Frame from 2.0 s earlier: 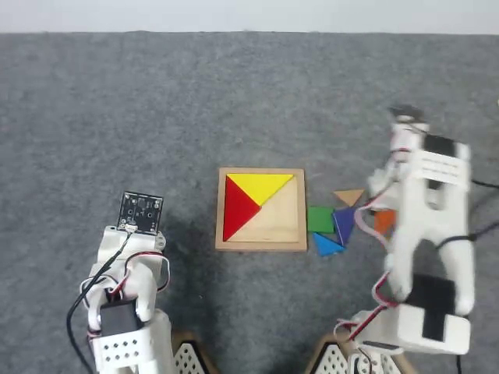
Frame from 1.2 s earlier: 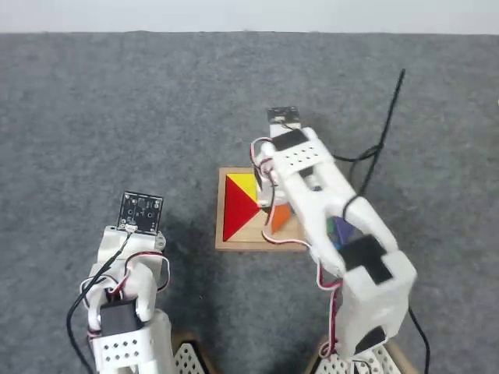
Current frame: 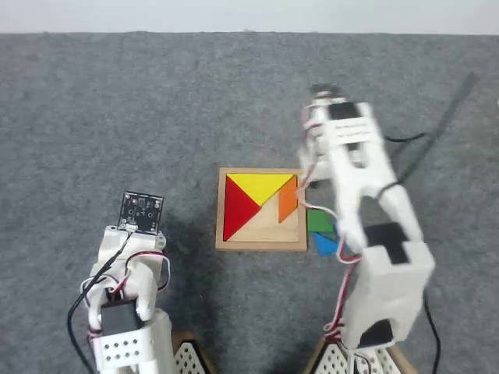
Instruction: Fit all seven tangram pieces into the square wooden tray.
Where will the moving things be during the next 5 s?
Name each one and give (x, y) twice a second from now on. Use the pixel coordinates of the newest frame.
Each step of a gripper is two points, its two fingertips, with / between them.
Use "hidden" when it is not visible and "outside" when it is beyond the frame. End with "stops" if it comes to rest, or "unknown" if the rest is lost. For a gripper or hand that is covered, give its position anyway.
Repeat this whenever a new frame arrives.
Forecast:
right gripper: (316, 179)/(338, 176) (339, 194)/(359, 192) (335, 198)/(357, 195) (338, 194)/(360, 194) (342, 184)/(362, 186) (347, 170)/(365, 172) (349, 164)/(365, 159) (353, 166)/(368, 152) (358, 167)/(370, 148) (351, 165)/(360, 144) (344, 160)/(349, 142)

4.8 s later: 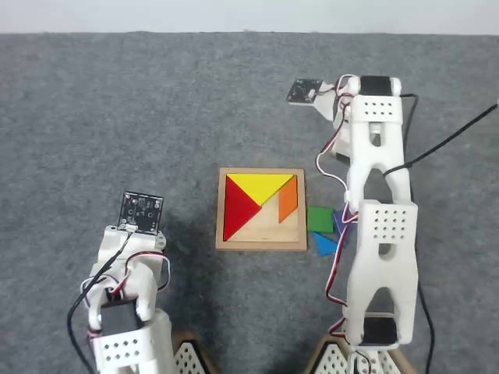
right gripper: (343, 160)/(349, 141) (344, 160)/(349, 143) (344, 161)/(349, 144) (343, 161)/(348, 144) (334, 162)/(338, 145) (308, 168)/(307, 151) (280, 197)/(268, 186) (274, 204)/(261, 194) (268, 200)/(258, 186) (267, 187)/(271, 169) (273, 201)/(285, 189)

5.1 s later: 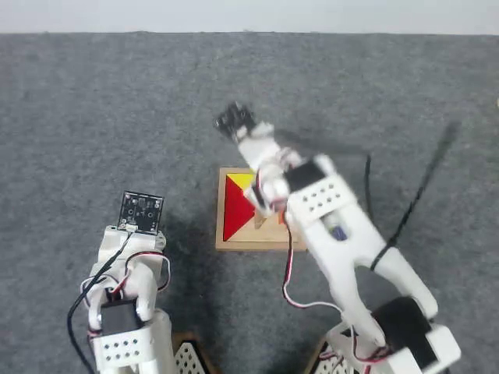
square wooden tray: (261, 210) (261, 210) (261, 210) (261, 210) (261, 210) (261, 210) (261, 210) (261, 210) (261, 210) (269, 205) (274, 202)
large red triangle: (238, 207) (238, 207) (238, 207) (238, 207) (238, 207) (238, 207) (238, 207) (238, 207) (238, 207) (245, 205) (249, 203)
large yellow triangle: (260, 185) (260, 185) (260, 185) (260, 185) (260, 185) (260, 185) (260, 185) (260, 185) (260, 185) (265, 181) (268, 178)
right gripper: (274, 208)/(285, 198) (264, 213)/(271, 206) (262, 210)/(269, 203) (270, 208)/(277, 201) (274, 207)/(281, 200) (272, 208)/(279, 201) (272, 210)/(279, 204) (272, 217)/(279, 211) (273, 220)/(279, 214) (278, 212)/(285, 206) (307, 211)/(315, 205)

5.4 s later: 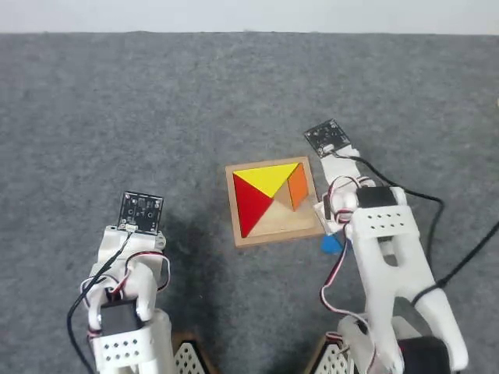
right gripper: (340, 217)/(350, 210) (333, 218)/(352, 209) (340, 203)/(366, 192) (333, 205)/(359, 194) (326, 206)/(352, 195) (322, 205)/(348, 194) (315, 207)/(337, 194) (298, 215)/(313, 197) (281, 223)/(289, 200) (273, 226)/(280, 200) (271, 227)/(281, 201)

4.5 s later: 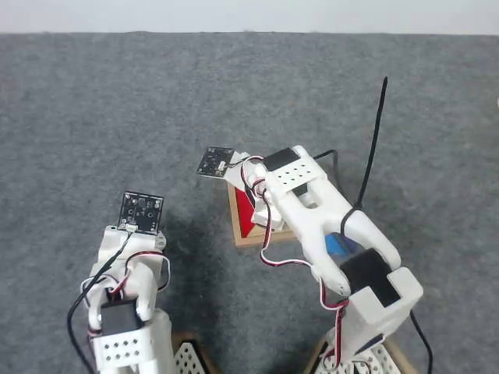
right gripper: (273, 226)/(280, 200) (271, 227)/(281, 201) (266, 221)/(281, 197) (264, 218)/(278, 199) (279, 222)/(288, 210) (286, 221)/(293, 212) (290, 215)/(297, 207) (310, 225)/(321, 217) (326, 246)/(345, 236) (324, 251)/(343, 240) (318, 252)/(335, 240)

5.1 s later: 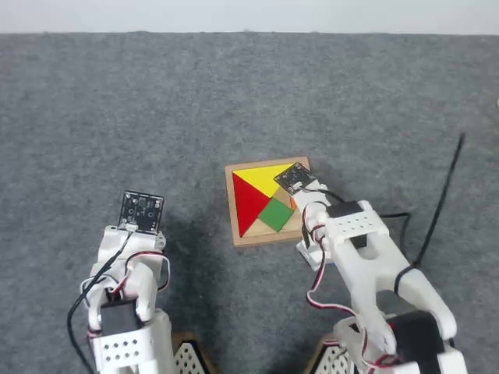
right gripper: (317, 252)/(333, 240) (300, 240)/(317, 236) (283, 227)/(302, 232) (260, 221)/(277, 229) (253, 221)/(271, 230) (249, 223)/(268, 230) (244, 225)/(264, 232) (271, 210)/(289, 215) (265, 214)/(275, 211) (260, 218)/(267, 212) (267, 213)/(274, 207)

